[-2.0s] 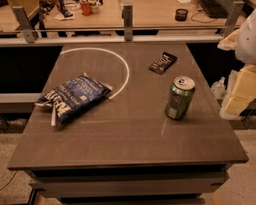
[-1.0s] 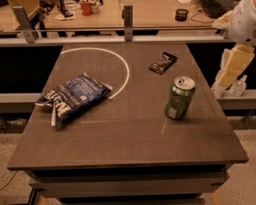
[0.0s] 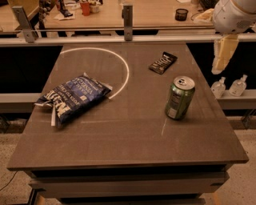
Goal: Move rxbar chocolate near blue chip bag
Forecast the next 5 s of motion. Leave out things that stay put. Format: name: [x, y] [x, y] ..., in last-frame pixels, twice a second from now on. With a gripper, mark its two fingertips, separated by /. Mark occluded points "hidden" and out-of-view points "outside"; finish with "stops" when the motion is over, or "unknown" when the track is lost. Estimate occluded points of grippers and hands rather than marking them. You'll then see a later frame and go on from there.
robot gripper with yellow fingers: [195, 20]/[216, 72] [185, 20]/[210, 68] [181, 20]/[208, 67] [173, 23]/[202, 67] [162, 32]/[192, 69] [159, 33]/[187, 70] [156, 36]/[186, 70] [154, 38]/[188, 70] [156, 38]/[191, 69] [157, 38]/[195, 69] [155, 41]/[195, 70]

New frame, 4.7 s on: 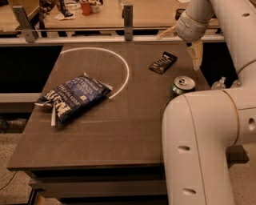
robot gripper with yellow fingers: [158, 38]/[196, 69] [154, 43]/[195, 71] [151, 48]/[193, 74] [149, 51]/[191, 76] [148, 51]/[190, 74] [147, 52]/[189, 72] [148, 54]/[190, 72] [149, 57]/[188, 73] [152, 61]/[184, 73] [156, 63]/[180, 72] [159, 64]/[178, 71]

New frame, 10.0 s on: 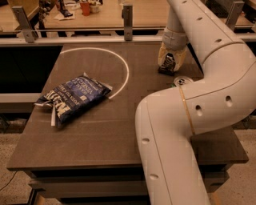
black rxbar chocolate bar: [168, 64] [168, 64] [168, 64] [172, 55] [171, 52] [167, 50] [162, 46] [150, 46] [137, 49] [134, 49] [125, 57]
robot gripper with yellow fingers: [160, 65]/[175, 70] [160, 65]/[175, 70] [160, 65]/[175, 70] [162, 55]/[179, 61] [162, 52]/[179, 59] [158, 48]/[174, 57] [154, 40]/[167, 55] [143, 37]/[154, 55] [132, 40]/[140, 58] [129, 40]/[137, 59] [120, 48]/[129, 66]

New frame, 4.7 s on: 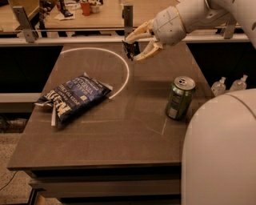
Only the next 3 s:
black rxbar chocolate bar: [132, 50] [122, 61] [111, 71] [105, 75] [102, 77] [106, 82] [120, 97]
blue chip bag: [73, 99] [73, 99] [73, 99] [73, 99] [73, 99] [81, 90] [105, 64]
robot gripper with yellow fingers: [127, 41]/[135, 59] [117, 52]/[126, 69] [105, 63]/[115, 80] [99, 67]/[109, 84] [97, 68]/[107, 85] [94, 64]/[110, 89] [89, 49]/[122, 101]

